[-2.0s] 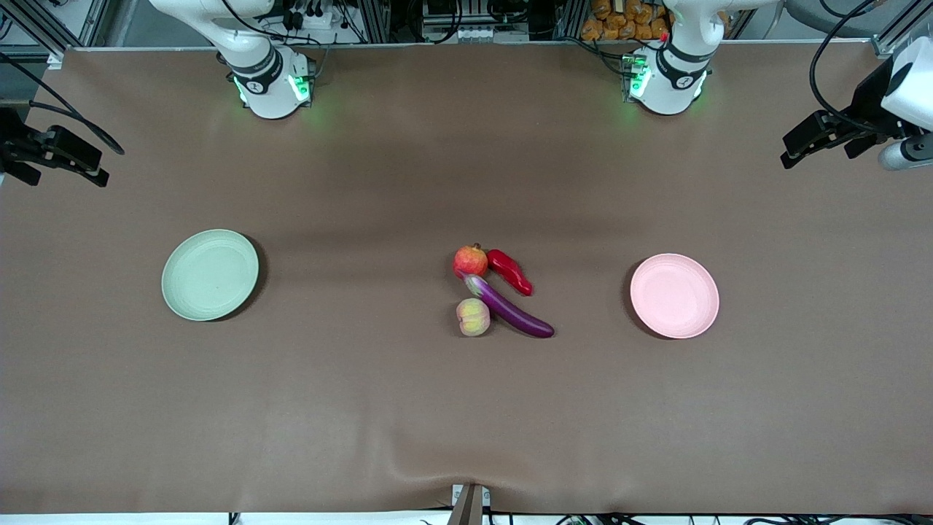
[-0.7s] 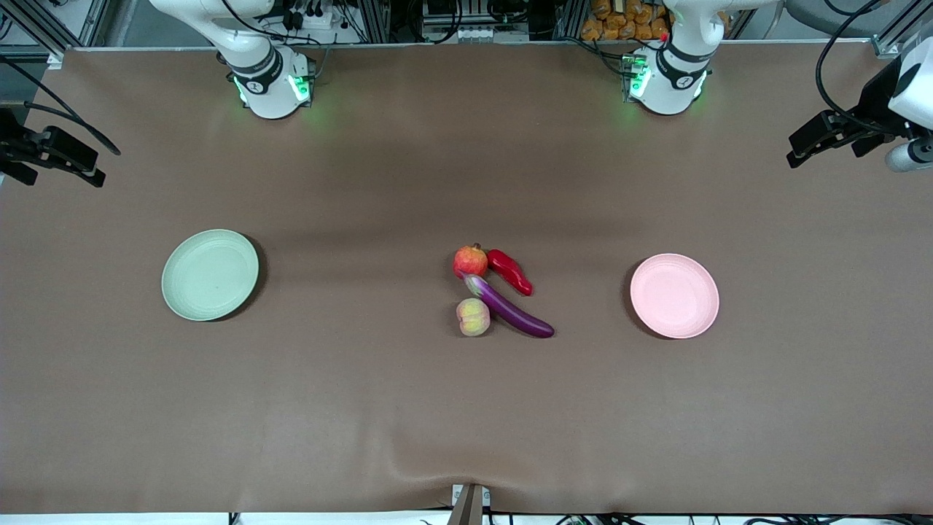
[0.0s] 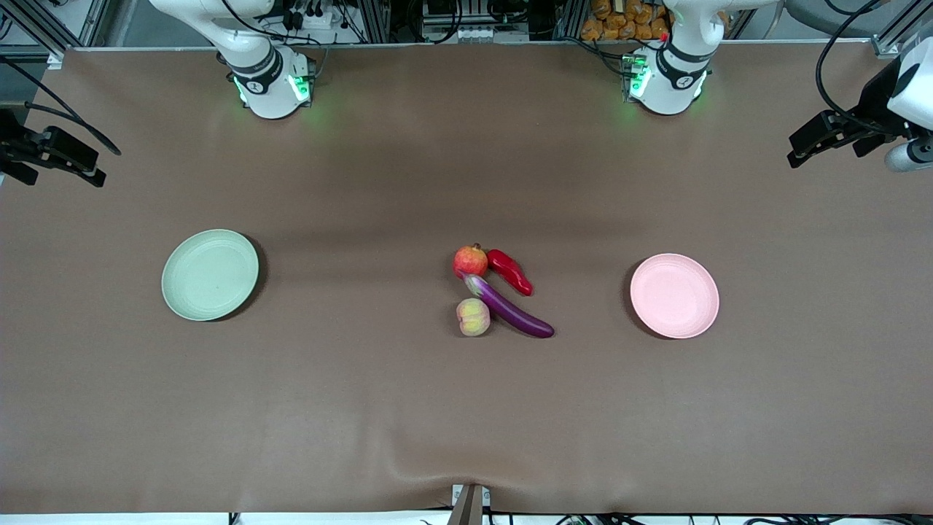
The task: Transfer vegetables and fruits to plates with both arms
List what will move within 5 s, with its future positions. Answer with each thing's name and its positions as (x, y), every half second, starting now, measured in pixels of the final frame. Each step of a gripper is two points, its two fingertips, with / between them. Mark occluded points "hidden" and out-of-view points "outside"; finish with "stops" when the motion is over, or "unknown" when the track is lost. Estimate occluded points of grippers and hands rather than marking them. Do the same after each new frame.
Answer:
purple eggplant: (509, 308) (509, 308) (509, 308) (509, 308) (509, 308) (509, 308) (509, 308) (509, 310) (520, 302) (613, 272) (665, 261)
robot's left gripper: (793, 163)/(853, 151) (782, 171)/(841, 160) (696, 245)/(745, 231) (590, 300)/(625, 273) (534, 320)/(558, 286) (509, 323)/(526, 289) (506, 321)/(521, 291) (510, 316)/(517, 301) (528, 316)/(538, 303) (615, 291)/(630, 284) (660, 277)/(676, 273)
robot's right gripper: (38, 180)/(101, 181) (38, 180)/(101, 181) (38, 180)/(101, 181) (39, 179)/(102, 181) (39, 179)/(102, 181) (39, 179)/(102, 180) (40, 178)/(103, 180) (40, 177)/(103, 179) (61, 183)/(123, 183) (157, 238)/(210, 231) (290, 291)/(338, 295)

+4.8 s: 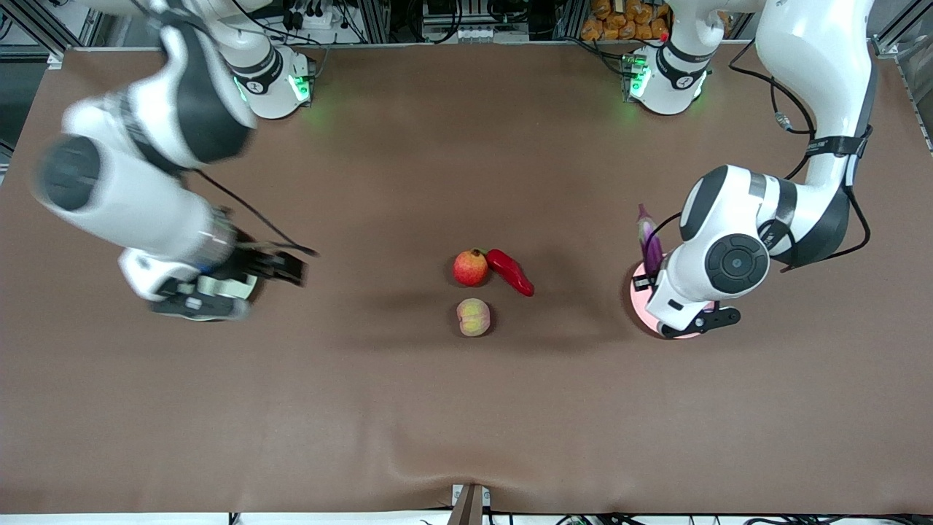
purple eggplant: (653, 260) (693, 263) (704, 263) (698, 266) (694, 271) stops
yellow-pink peach: (472, 316) (472, 316) (472, 316) (472, 316) (467, 318) (456, 320) (438, 320) (351, 300) (265, 279) (230, 263) (221, 249)
robot's left gripper: (650, 279)/(666, 275) (690, 275)/(705, 274) (697, 266)/(711, 267) (689, 266)/(703, 268) (686, 273)/(700, 275) (677, 273)/(706, 277) (706, 285)/(750, 289) (795, 248)/(854, 248) (843, 209)/(912, 206) (809, 165)/(874, 159) (805, 159)/(869, 153)
robot's right gripper: (248, 278)/(298, 280) (360, 327)/(403, 331) (428, 321)/(467, 325) (450, 322)/(487, 325) (454, 319)/(491, 322) (456, 320)/(487, 320) (423, 324)/(453, 327) (305, 315)/(340, 317) (237, 285)/(269, 280) (210, 259)/(238, 253) (206, 248)/(231, 242)

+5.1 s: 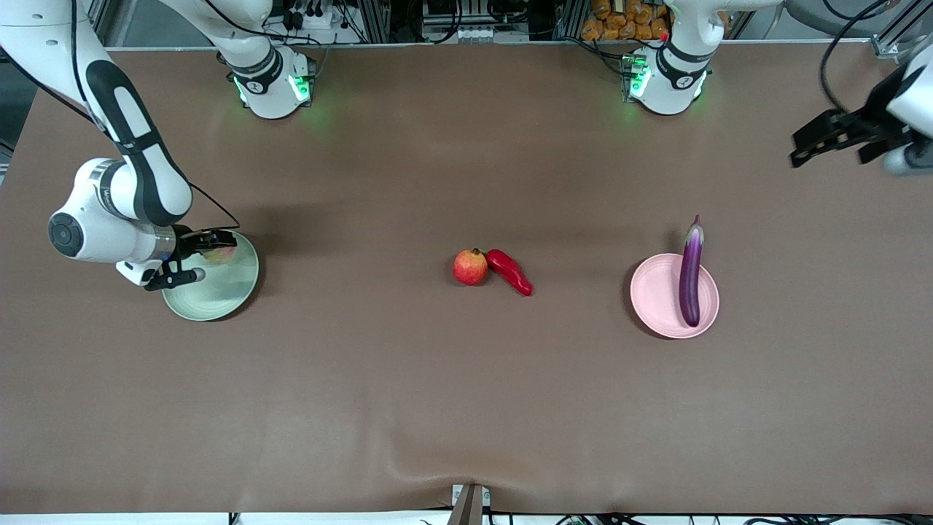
red chili pepper: (510, 271) (510, 271) (510, 271) (510, 271) (510, 273) (545, 270) (631, 262) (679, 273) (675, 283) (672, 287) (669, 291)
robot's left gripper: (795, 163)/(857, 157) (627, 246)/(672, 228) (533, 284)/(561, 256) (513, 290)/(536, 260) (513, 287)/(527, 268) (539, 288)/(546, 280) (634, 281)/(647, 277) (678, 288)/(690, 287) (675, 299)/(686, 298) (679, 311)/(709, 309) (770, 267)/(827, 257)
robot's right gripper: (207, 248)/(232, 242) (197, 253)/(229, 244) (154, 279)/(191, 265) (161, 289)/(202, 273) (268, 283)/(310, 282) (329, 279)/(370, 288) (398, 270)/(435, 286) (427, 268)/(462, 284) (438, 269)/(473, 287) (443, 266)/(477, 282) (457, 252)/(492, 266)

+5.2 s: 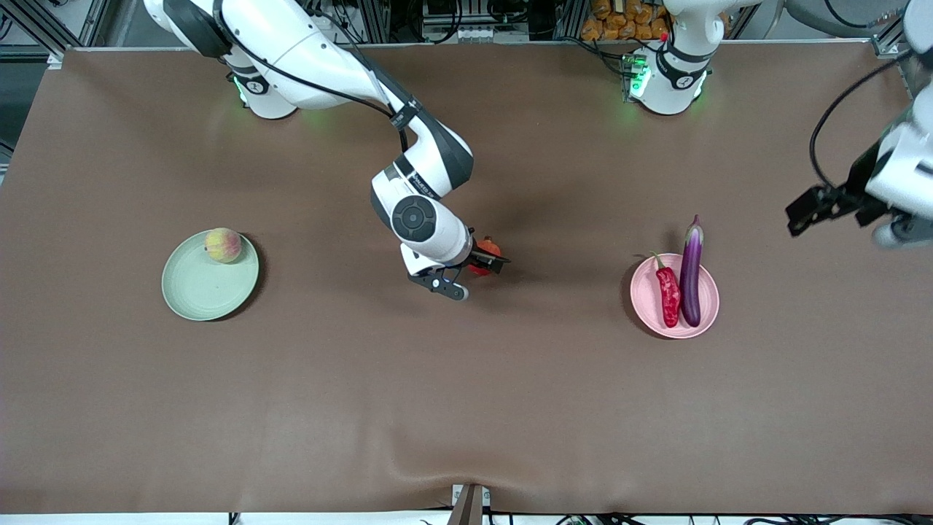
red pomegranate: (484, 257) (484, 258) (480, 260) (405, 286) (289, 299) (215, 301) (205, 296) (207, 293) (204, 293) (202, 294) (198, 298)
robot's left gripper: (794, 231)/(856, 220) (824, 197)/(887, 187) (816, 174)/(878, 165) (830, 174)/(894, 166) (825, 177)/(889, 172) (816, 176)/(880, 172) (815, 177)/(878, 172) (816, 178)/(879, 173) (823, 179)/(886, 173) stops
robot's right gripper: (457, 253)/(492, 266) (466, 252)/(499, 265) (466, 254)/(496, 264) (389, 279)/(421, 294) (263, 298)/(300, 305) (192, 304)/(225, 303) (185, 296)/(213, 292) (186, 295)/(218, 290) (164, 302)/(200, 294) (119, 304)/(162, 292) (65, 262)/(125, 253)

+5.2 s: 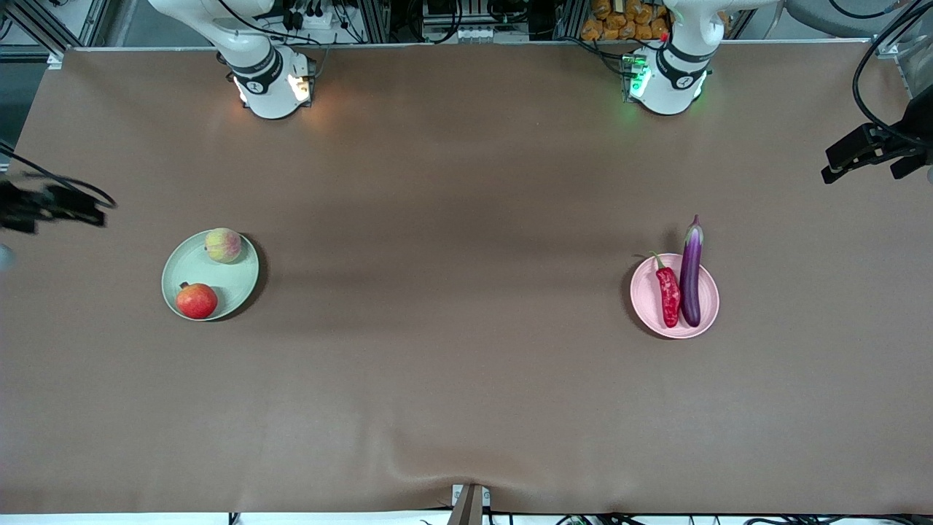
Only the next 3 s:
robot's right gripper: (33, 223)/(97, 217) outside/(43, 153) (8, 139)/(68, 140) (30, 131)/(91, 131) (39, 133)/(102, 131) stops

